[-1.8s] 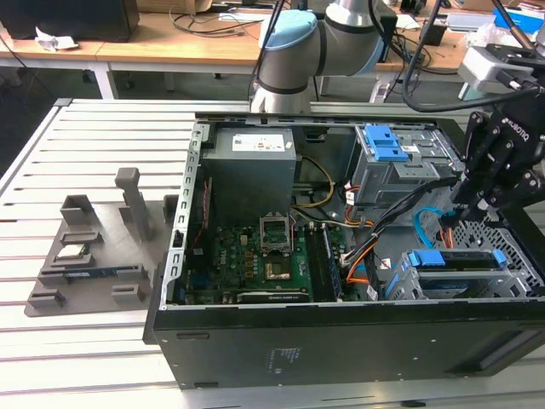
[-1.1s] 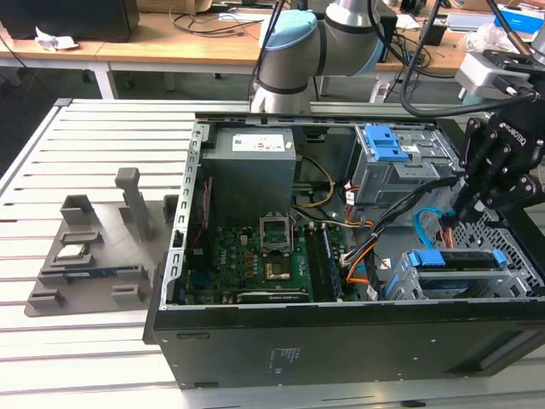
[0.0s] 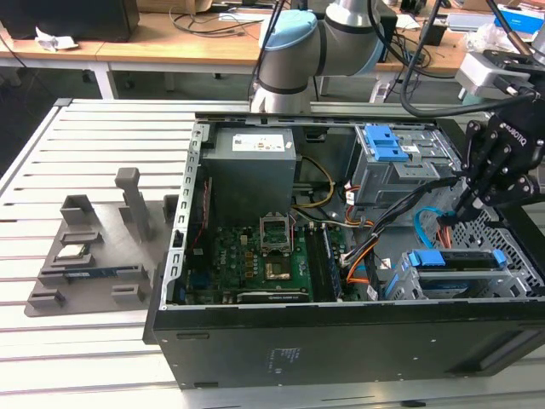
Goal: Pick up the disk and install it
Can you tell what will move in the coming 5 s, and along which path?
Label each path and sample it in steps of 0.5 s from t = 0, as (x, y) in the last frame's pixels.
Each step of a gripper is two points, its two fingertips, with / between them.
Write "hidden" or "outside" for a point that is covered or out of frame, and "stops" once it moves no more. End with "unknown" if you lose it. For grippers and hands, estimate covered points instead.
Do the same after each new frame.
multicolored power cable with black connector: (445, 231) (447, 231) (451, 232) (456, 234) (457, 236) (459, 238) stops
black Robotiq gripper: (440, 224)/(439, 220) (444, 227)/(443, 222) (454, 233)/(453, 228) (466, 241)/(464, 236) (469, 246)/(468, 241) (470, 251)/(469, 246) (471, 254)/(469, 249) (470, 255)/(468, 249) (469, 255)/(468, 250) (469, 256)/(468, 250) (471, 253)/(469, 246)

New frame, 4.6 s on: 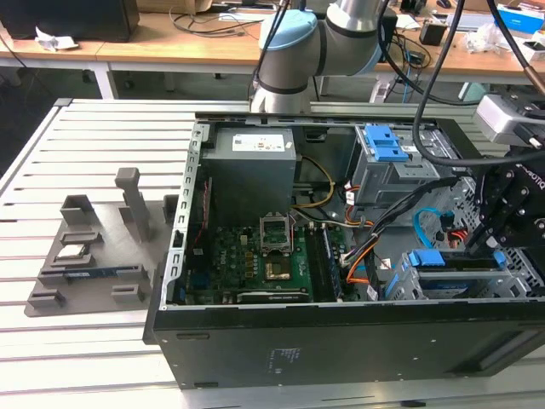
black Robotiq gripper: (469, 256)/(468, 251) (471, 252)/(469, 245) (474, 249)/(470, 240) (476, 245)/(472, 234) (478, 242)/(473, 229) (479, 239)/(474, 226) (480, 237)/(475, 224) (480, 235)/(475, 222) stops

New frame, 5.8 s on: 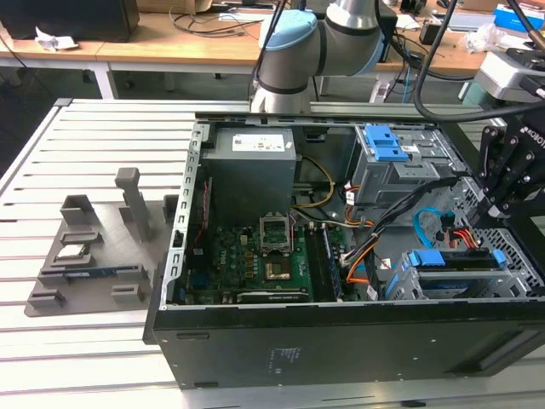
black Robotiq gripper: (473, 228)/(469, 216) (475, 230)/(467, 214) (473, 230)/(464, 211) (470, 229)/(460, 209) (469, 225)/(459, 206) (465, 225)/(454, 205) (457, 225)/(447, 206) (449, 226)/(440, 207) (445, 229)/(436, 210) (443, 228)/(437, 214) (445, 235)/(441, 224)

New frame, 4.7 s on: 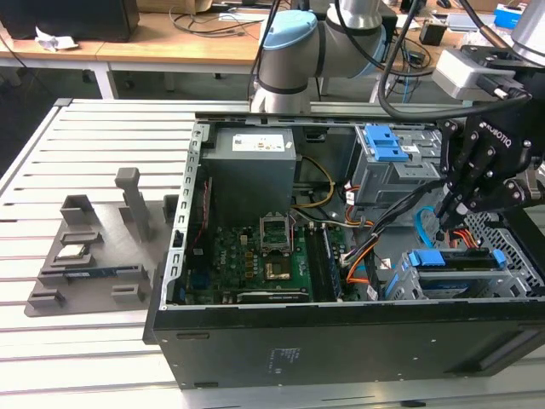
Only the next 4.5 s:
blue SATA data cable: (431, 223) (434, 228) (437, 231) (440, 232) stops
black Robotiq gripper: (442, 228)/(438, 216) (447, 240)/(444, 229) (452, 249)/(449, 240) (457, 254)/(454, 245) (459, 255)/(456, 246) (459, 256)/(456, 248) (458, 257)/(455, 248) (458, 258)/(454, 245) (462, 241)/(457, 226) (465, 230)/(459, 215)

